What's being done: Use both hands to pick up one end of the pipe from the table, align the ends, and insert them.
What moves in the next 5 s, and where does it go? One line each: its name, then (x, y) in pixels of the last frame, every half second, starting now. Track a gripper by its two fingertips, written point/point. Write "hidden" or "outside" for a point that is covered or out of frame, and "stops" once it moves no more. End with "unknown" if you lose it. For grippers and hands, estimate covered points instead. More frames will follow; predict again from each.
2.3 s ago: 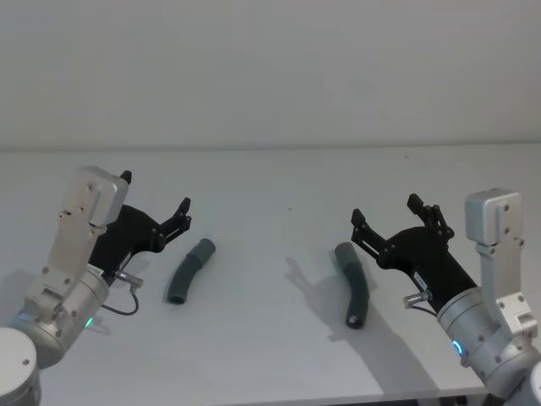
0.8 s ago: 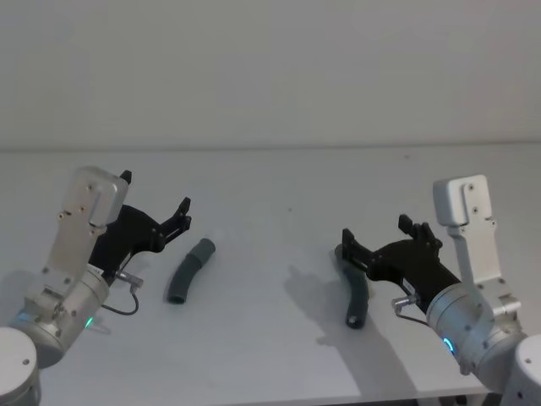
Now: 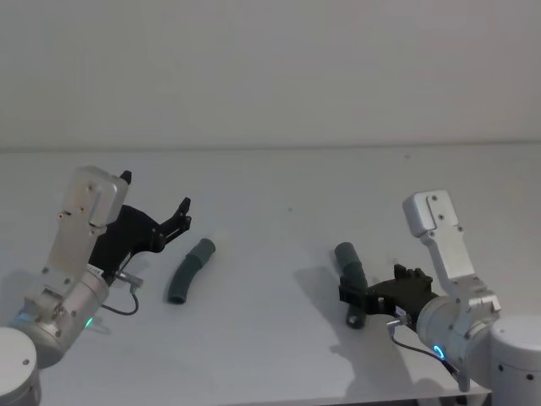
gray hose with socket: (356, 284) (356, 284) (358, 284) (361, 284) (364, 283) (364, 282) (362, 260) (353, 231) (339, 216) (329, 219) (331, 234)
robot's right gripper: (344, 281)/(395, 267) (344, 283)/(394, 270) (342, 286)/(390, 272) (350, 283)/(377, 275) (359, 282)/(371, 279) (360, 280)/(371, 276) (353, 253)/(364, 248) (342, 227)/(352, 220) (329, 217)/(338, 207) (320, 222)/(326, 209) (322, 237)/(325, 223)

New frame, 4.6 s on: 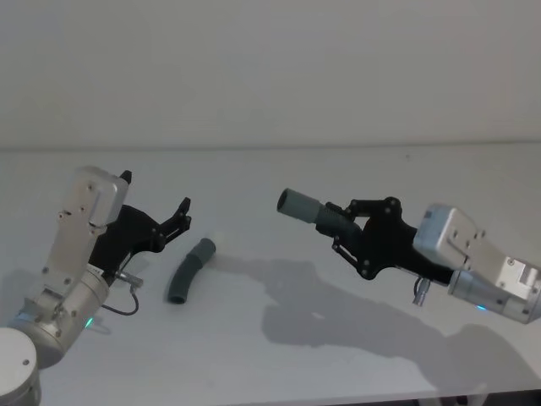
gray hose with socket: (327, 221) (332, 238) (340, 247) (345, 244) (343, 244) stops
robot's left gripper: (131, 173)/(186, 201) (131, 173)/(186, 201) (131, 173)/(186, 201) (131, 173)/(186, 201) (132, 170)/(187, 197) (148, 160)/(203, 181) (155, 165)/(207, 181) (154, 184)/(204, 203) (165, 205)/(209, 230) (176, 215)/(218, 243) (182, 225)/(222, 255)
robot's right gripper: (320, 225)/(325, 211) (324, 241)/(326, 227) (338, 249)/(338, 235) (343, 244)/(343, 231) (340, 246)/(340, 233) stops

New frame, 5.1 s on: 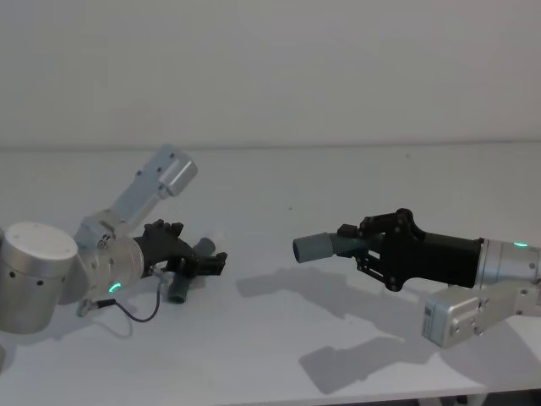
gray hose with white connector: (193, 266) (193, 266) (192, 266) (192, 267) (191, 267) (192, 268) (194, 269) (196, 269) (198, 268) (207, 261) (217, 243)
robot's left gripper: (182, 228)/(223, 258) (181, 239)/(222, 269) (180, 244)/(222, 272) (183, 251)/(222, 274) (185, 258)/(218, 276) (186, 261)/(215, 276) (187, 264)/(212, 276) (189, 265)/(209, 276) (191, 267)/(207, 275) (205, 260)/(219, 270) (223, 226)/(235, 238)

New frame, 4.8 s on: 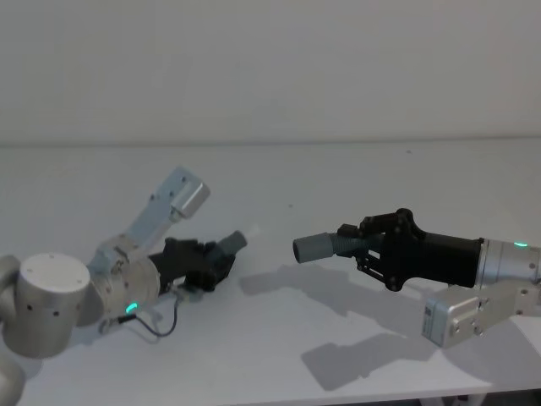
gray hose with white connector: (217, 252) (217, 229) (216, 206) (209, 224) (219, 240) (228, 251) (237, 260) (242, 261) (247, 262) (255, 262) (260, 262)
robot's left gripper: (217, 245)/(231, 256) (226, 200)/(237, 214) (215, 199)/(222, 216) (209, 218)/(214, 236) (219, 233)/(225, 252) (230, 247)/(236, 266) (236, 254)/(242, 273) (242, 256)/(248, 274) (248, 256)/(254, 274) (255, 255)/(261, 273) (263, 257)/(269, 275)

